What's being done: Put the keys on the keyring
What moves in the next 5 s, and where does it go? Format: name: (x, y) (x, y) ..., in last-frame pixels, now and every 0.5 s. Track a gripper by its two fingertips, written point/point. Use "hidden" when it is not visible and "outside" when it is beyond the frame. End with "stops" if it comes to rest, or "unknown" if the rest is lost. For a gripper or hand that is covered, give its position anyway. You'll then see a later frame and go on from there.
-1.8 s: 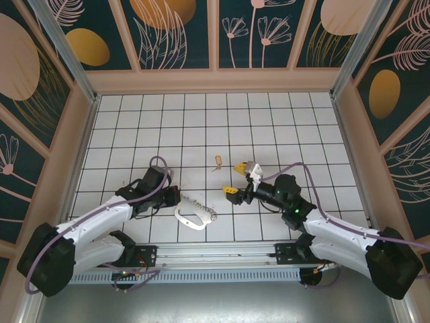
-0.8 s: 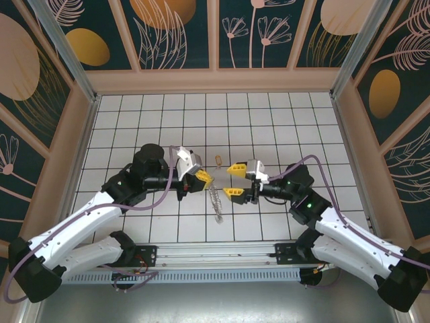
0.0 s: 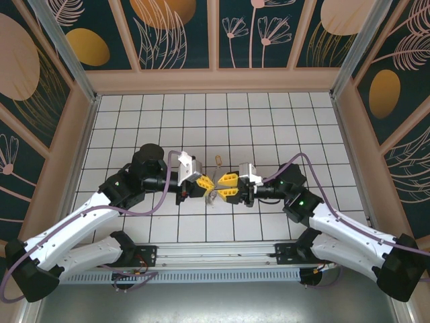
metal keyring holder with rings: (212, 193) (210, 211) (211, 205) stops
robot's left gripper: (214, 186)/(214, 186) (214, 188)/(214, 188) (214, 188)/(214, 188) (213, 187)/(213, 190) (212, 190)/(212, 190) (211, 190)/(211, 190) (207, 189)/(207, 189) (209, 193)/(209, 193) stops
robot's right gripper: (218, 191)/(218, 183) (215, 192)/(215, 187) (215, 189)/(215, 189) (215, 190)/(215, 189) (214, 191)/(214, 191) (215, 192)/(215, 186) (224, 177)/(229, 164) (220, 198)/(220, 186) (213, 201)/(212, 192) (211, 194)/(211, 194) (213, 191)/(213, 190)

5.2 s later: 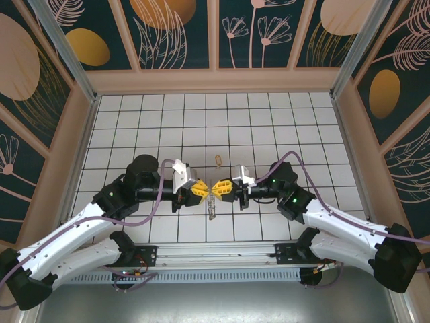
metal keyring holder with rings: (211, 204) (212, 205) (208, 200) (193, 193) stops
robot's left gripper: (208, 190)/(209, 194) (210, 191)/(210, 191) (205, 186)/(205, 186) (191, 182)/(191, 182) stops
robot's right gripper: (213, 191)/(213, 190) (213, 190)/(213, 190) (219, 180)/(226, 158) (220, 152)/(231, 145) (216, 159)/(223, 155) (216, 164)/(221, 161) (219, 165)/(222, 163) (219, 169)/(223, 167) (219, 172)/(225, 169) stops

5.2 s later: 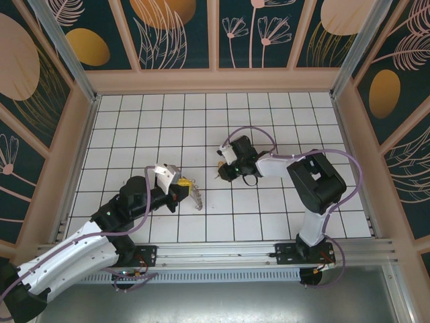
metal keyring holder with rings: (195, 194) (200, 198) (204, 201) (208, 205) stops
key with yellow tag: (220, 170) (219, 177) (219, 184) (218, 190) (215, 192) stops
robot's left gripper: (192, 183)/(192, 183) (191, 182)/(191, 182) (199, 181)/(199, 181) (207, 189)/(207, 189) stops
robot's right gripper: (221, 173)/(223, 171) (222, 174)/(222, 174) (223, 178)/(223, 177) (222, 187)/(222, 187) (216, 191)/(216, 190) stops

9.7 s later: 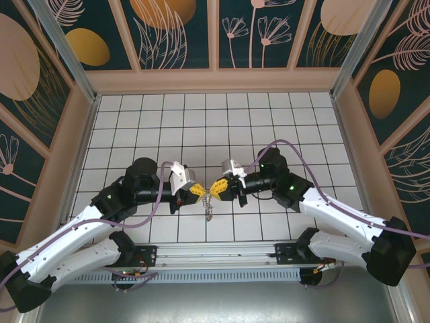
metal keyring holder with rings: (208, 205) (208, 206) (208, 206) (208, 207) (208, 207) (207, 207) (208, 206) (206, 200) (201, 194) stops
key with yellow tag: (209, 194) (210, 195) (211, 196) (211, 197) (211, 198) (212, 198) (212, 195) (222, 183) hidden hidden hidden
robot's left gripper: (205, 192)/(205, 192) (206, 192)/(206, 192) (206, 193)/(206, 193) (207, 193)/(207, 193) (207, 193)/(207, 193) (207, 194)/(207, 194) (206, 194)/(206, 194) (205, 188)/(205, 188) (197, 178)/(197, 178) stops
robot's right gripper: (211, 193)/(211, 193) (212, 194)/(212, 194) (213, 195)/(213, 195) (212, 196)/(212, 196) (212, 197)/(212, 197) (213, 199)/(213, 198) (215, 191)/(215, 191) (224, 172)/(224, 171) (234, 186)/(235, 186) (230, 189)/(237, 186) (228, 180)/(233, 177)

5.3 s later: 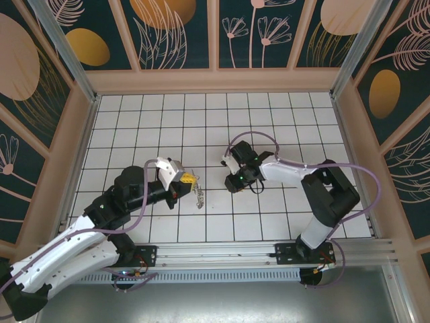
key with yellow tag: (239, 189) (237, 190) hidden hidden (228, 192) (228, 192) (228, 192) (228, 193) (225, 199) (223, 202) (223, 202)
robot's left gripper: (196, 179)/(196, 179) (195, 179)/(195, 179) (195, 180)/(195, 180) (195, 180)/(195, 180) (193, 178)/(193, 178) (190, 175)/(190, 175) (189, 175)/(189, 175) (189, 175)/(189, 175) (190, 175)/(190, 175) (190, 175)/(190, 175) (181, 178)/(181, 178)
robot's right gripper: (229, 186)/(233, 184) (234, 188)/(234, 188) (228, 189)/(228, 189) (223, 190)/(228, 187) (220, 176)/(224, 174) (222, 189)/(226, 186) (224, 191)/(226, 189) (229, 190)/(229, 190) (227, 196)/(227, 196) (224, 184)/(230, 180) (219, 192)/(225, 186)

